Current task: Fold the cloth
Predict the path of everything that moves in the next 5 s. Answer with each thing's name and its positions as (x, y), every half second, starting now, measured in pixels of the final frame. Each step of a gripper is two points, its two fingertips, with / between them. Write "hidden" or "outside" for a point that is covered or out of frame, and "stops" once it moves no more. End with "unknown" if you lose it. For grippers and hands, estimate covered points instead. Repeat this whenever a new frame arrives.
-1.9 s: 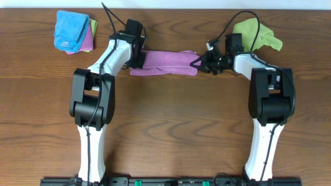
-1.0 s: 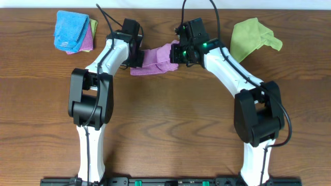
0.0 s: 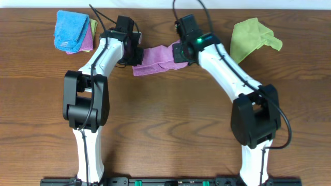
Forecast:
purple cloth: (160, 59) (155, 60) (149, 60) (146, 58) (146, 59) (146, 59) (146, 59) (146, 59) (146, 59) (146, 59) (148, 54)
robot's left gripper: (137, 61)/(137, 61) (127, 60)/(127, 59) (95, 37)/(95, 37) (85, 37)/(86, 36) (53, 38)/(54, 38) (53, 38)/(54, 38) (52, 42)/(52, 42) (103, 65)/(113, 65) (115, 59)/(130, 59) (120, 72)/(137, 68) (130, 73)/(144, 65)
robot's right gripper: (181, 54)/(181, 54) (178, 54)/(178, 54) (167, 55)/(167, 55) (151, 54)/(151, 54) (145, 61)/(145, 61) (129, 66)/(137, 59) (122, 67)/(140, 53) (183, 42)/(212, 30) (241, 108)/(278, 107) (219, 111)/(251, 109) (214, 106)/(245, 102)

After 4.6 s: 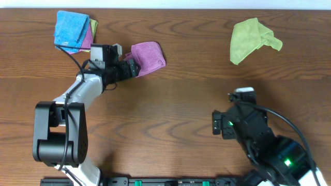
purple cloth: (146, 59) (148, 52) (151, 46) (148, 32) hidden (66, 11) (59, 10) (62, 8) (65, 9) (70, 17) (71, 22)
robot's left gripper: (124, 72)/(141, 67) (131, 72)/(145, 63) (146, 65)/(146, 65) outside outside (61, 8)/(61, 8) (55, 6)/(56, 6) (62, 4)/(62, 4) (60, 5)/(60, 5) (72, 21)/(72, 21) (70, 35)/(70, 35)
robot's right gripper: (213, 111)/(244, 108) (214, 105)/(246, 101) (219, 103)/(251, 101) (219, 103)/(251, 101) (219, 99)/(250, 97) (224, 96)/(255, 98) (221, 94)/(251, 96) (219, 93)/(248, 95) (219, 92)/(248, 94) stops

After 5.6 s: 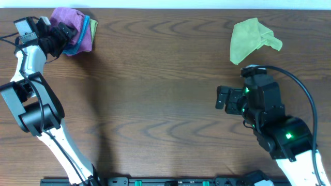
robot's left gripper: (65, 43)/(76, 29) (60, 40)/(72, 26) (52, 17)/(55, 15) (76, 23)/(76, 22) (76, 17)/(77, 16) (66, 6)/outside (71, 5)/(94, 0) (61, 9)/(86, 3) (23, 25)/(61, 19) (46, 79)/(84, 81) (72, 96)/(103, 97)
robot's right gripper: (218, 88)/(247, 90) (215, 85)/(244, 88) (217, 82)/(246, 85) (217, 82)/(246, 85) (217, 82)/(246, 85) (226, 75)/(257, 79) (227, 78)/(259, 81) stops

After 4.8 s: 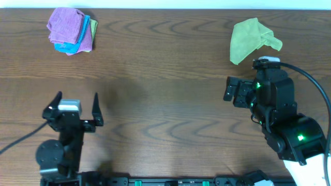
robot's left gripper: (63, 92)/(96, 93) (72, 100)/(101, 100) (75, 106)/(102, 103) stops
robot's right gripper: (228, 78)/(259, 81) (228, 78)/(259, 82) (228, 78)/(259, 82) (228, 78)/(259, 82) (228, 78)/(259, 82) (228, 78)/(259, 82) (228, 78)/(259, 82) (277, 83)/(311, 95) (259, 104)/(288, 113) (252, 108)/(281, 116) (253, 108)/(281, 116)

